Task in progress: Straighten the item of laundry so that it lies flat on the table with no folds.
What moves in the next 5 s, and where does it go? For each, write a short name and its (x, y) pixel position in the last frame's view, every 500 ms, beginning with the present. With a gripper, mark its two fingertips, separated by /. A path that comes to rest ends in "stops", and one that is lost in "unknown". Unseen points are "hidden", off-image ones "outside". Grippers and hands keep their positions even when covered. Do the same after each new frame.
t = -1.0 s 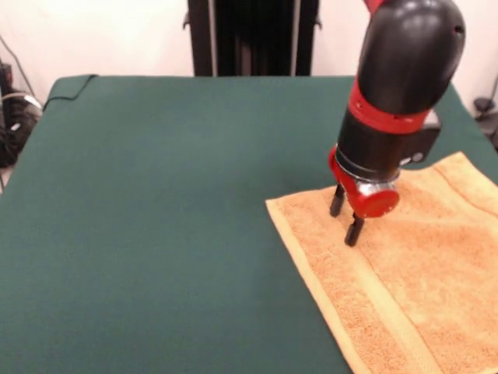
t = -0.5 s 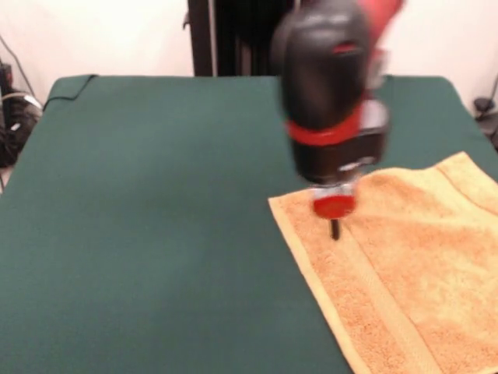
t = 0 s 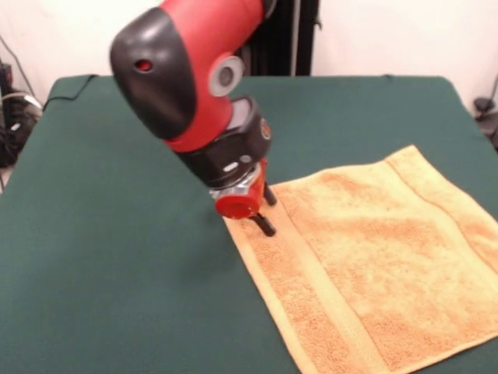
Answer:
orange towel: (381, 264) (378, 264) (377, 263) (377, 263) (374, 263) (373, 263) (372, 262) (358, 258) stops
red gripper with black fingers: (272, 203)/(272, 234) (265, 205)/(270, 232) (265, 206)/(273, 233) (262, 206)/(274, 234) (258, 206)/(270, 235) (257, 206)/(271, 235) (254, 206)/(269, 234) (230, 206)/(250, 232) (172, 186)/(197, 210) (175, 182)/(210, 207) (197, 188)/(239, 212)

